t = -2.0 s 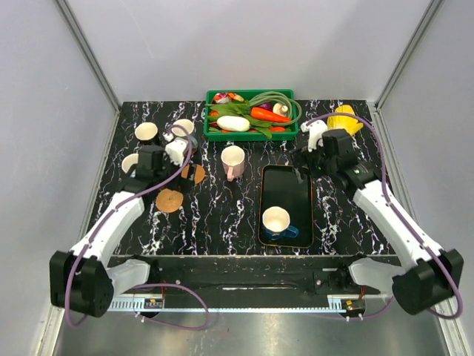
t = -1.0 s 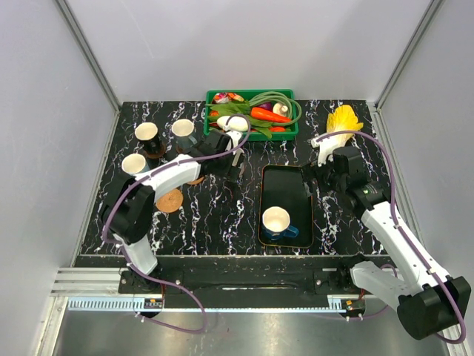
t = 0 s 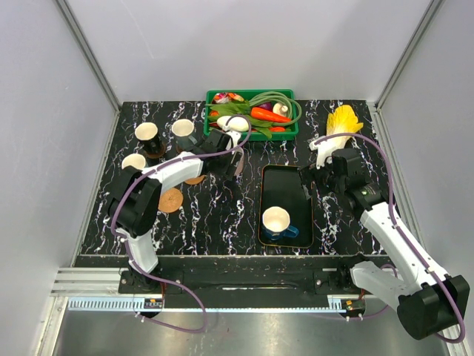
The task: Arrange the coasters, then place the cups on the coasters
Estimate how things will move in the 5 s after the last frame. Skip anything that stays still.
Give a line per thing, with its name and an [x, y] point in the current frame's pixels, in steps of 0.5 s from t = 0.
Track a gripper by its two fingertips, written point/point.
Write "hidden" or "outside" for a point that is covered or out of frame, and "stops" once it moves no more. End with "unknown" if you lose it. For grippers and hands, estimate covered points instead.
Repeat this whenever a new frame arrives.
pink mug: [233, 162] [234, 162] [235, 161] [236, 160] [236, 159] [226, 156] [209, 169] [212, 176] [225, 179] [238, 184] [247, 189]
robot's left gripper: [217, 167]/[232, 174] [222, 171]/[231, 175] [224, 173]/[229, 175] [225, 169]/[231, 172] [226, 168]/[230, 170] [216, 161]/[220, 163] [198, 173]/[202, 175] [201, 180]/[204, 182] [222, 177]/[224, 179] [234, 183]/[236, 186] [236, 190]/[238, 193]
robot's right gripper: [302, 184]/[325, 173] [302, 184]/[325, 173] [302, 185]/[325, 174] [302, 186]/[325, 174] [302, 186]/[325, 174] [302, 187]/[325, 175] [302, 187]/[325, 175] [302, 187]/[324, 175] [281, 177]/[298, 162] [266, 180]/[273, 165] [263, 185]/[267, 167]

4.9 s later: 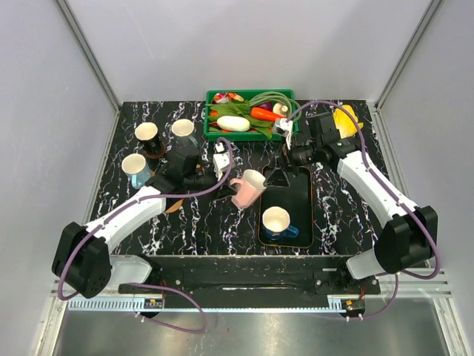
pink mug: [247, 188] [247, 194] [247, 199] [247, 199] [247, 201] [246, 202] [252, 207] [250, 199] [245, 193] [237, 189] [237, 190]
dark blue mug: [278, 224] [278, 224] [278, 224] [278, 224] [278, 224] [278, 224] [286, 227] [292, 217] [296, 217] stops
robot's left gripper: [236, 189]/[238, 192] [237, 193]/[238, 196] [236, 197]/[237, 201] [237, 198]/[237, 202] [236, 199]/[237, 203] [236, 201]/[237, 204] [236, 186]/[240, 202] [235, 184]/[239, 200] [218, 171]/[226, 187] [208, 171]/[218, 186] [209, 172]/[218, 187]
robot's right gripper: [264, 183]/[268, 166] [260, 197]/[261, 178] [260, 198]/[261, 180] [258, 203]/[258, 185] [258, 206]/[257, 188] [257, 207]/[256, 191] [256, 207]/[256, 191] [253, 200]/[257, 185] [246, 194]/[252, 179] [236, 191]/[242, 175] [240, 194]/[245, 176]

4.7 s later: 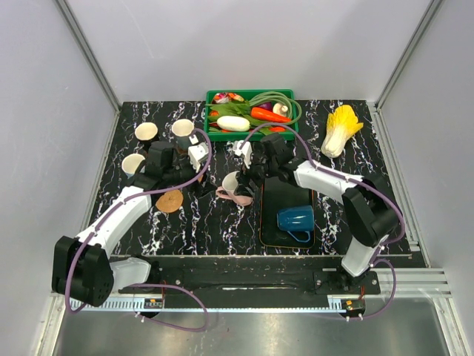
pink mug: [236, 190] [239, 191] [243, 192] [246, 194] [247, 195] [249, 195] [250, 195] [251, 194] [248, 192] [220, 179] [191, 178]
robot's left gripper: [208, 172]/[218, 187] [209, 172]/[219, 188] [212, 177]/[221, 194] [220, 180]/[228, 199] [226, 179]/[232, 199] [234, 188]/[237, 206] [238, 194]/[240, 207] [239, 200]/[240, 204] [237, 199]/[238, 202] [209, 186]/[211, 189] [175, 187]/[178, 189]
robot's right gripper: [236, 192]/[241, 175] [242, 195]/[247, 177] [247, 198]/[252, 180] [249, 203]/[254, 182] [253, 201]/[258, 178] [268, 190]/[277, 163] [276, 186]/[287, 159] [276, 188]/[287, 161] [277, 188]/[288, 161] [280, 191]/[291, 165] [279, 194]/[291, 168]

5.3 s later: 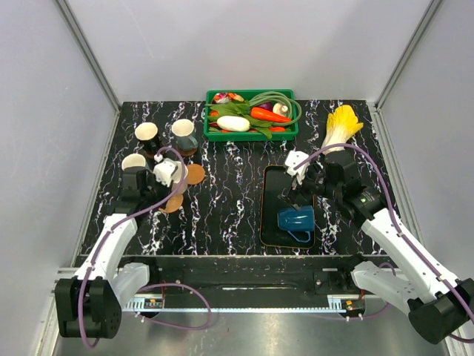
pink mug: [176, 179] [173, 188] [170, 192] [169, 191] [168, 190] [167, 189] [167, 188] [166, 189] [165, 190] stops
robot's left gripper: [168, 192]/[171, 194] [164, 200]/[167, 202] [160, 204]/[163, 206] [160, 203]/[163, 205] [159, 202]/[162, 204] [159, 201]/[162, 202] [158, 201]/[161, 203] [158, 201]/[161, 202] [154, 200]/[161, 205] [145, 191]/[163, 204] [139, 179]/[160, 195]
robot's right gripper: [279, 195]/[290, 170] [278, 195]/[290, 170] [278, 195]/[290, 170] [279, 196]/[290, 171] [279, 196]/[290, 171] [279, 196]/[290, 171] [279, 196]/[290, 171] [279, 196]/[290, 171] [279, 196]/[290, 171] [279, 196]/[291, 172] [294, 200]/[305, 177]

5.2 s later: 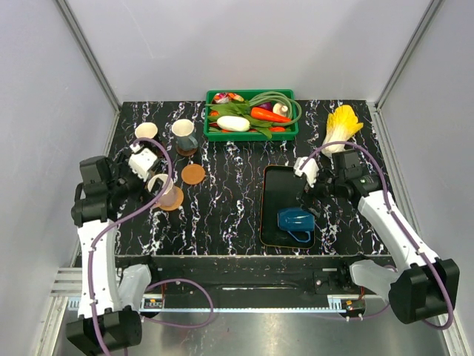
dark blue mug: [296, 221] [296, 221] [296, 221] [296, 221] [296, 221] [296, 221] [296, 222] [296, 222] [291, 204] [280, 175] [261, 161]
robot's left gripper: [143, 170]/[164, 188] [188, 166]/[203, 189] [229, 161]/[239, 187] [261, 171]/[267, 197] [286, 189]/[288, 215] [294, 208]/[295, 232] [294, 211]/[295, 234] [294, 212]/[295, 233] [278, 194]/[283, 214] [271, 160]/[280, 181] [249, 155]/[260, 174]
robot's right gripper: [301, 208]/[311, 185] [305, 199]/[318, 177] [318, 180]/[342, 166] [336, 169]/[364, 163] [346, 168]/[375, 165] [360, 168]/[390, 167] [362, 168]/[392, 168] [362, 169]/[392, 169] [356, 169]/[386, 168] [320, 174]/[344, 166] [296, 168]/[304, 159]

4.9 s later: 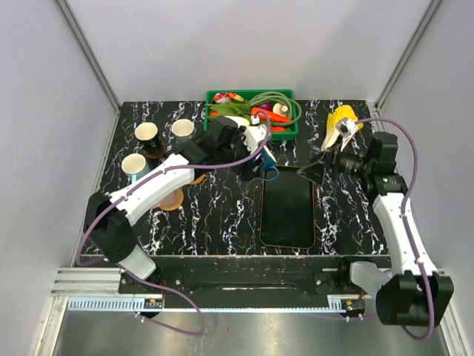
dark blue mug: [261, 161] [260, 159] [261, 158] [260, 158] [259, 157] [256, 162] [251, 168] [245, 164] [220, 162] [208, 162] [196, 162]
robot's left gripper: [249, 154]/[261, 173] [248, 152]/[260, 171] [248, 152]/[261, 171] [248, 153]/[261, 171] [248, 152]/[260, 171] [245, 155]/[259, 174] [241, 159]/[255, 179] [202, 140]/[222, 158] [125, 158]/[155, 164] [105, 174]/[135, 173] [105, 175]/[136, 174]
robot's right gripper: [298, 171]/[308, 160] [276, 176]/[281, 165] [264, 177]/[267, 169] [260, 177]/[261, 174] [260, 175]/[261, 174] [259, 177]/[260, 176] [257, 184]/[259, 183] [255, 177]/[257, 176] [230, 175]/[232, 172] [213, 174]/[215, 172] [208, 174]/[210, 172]

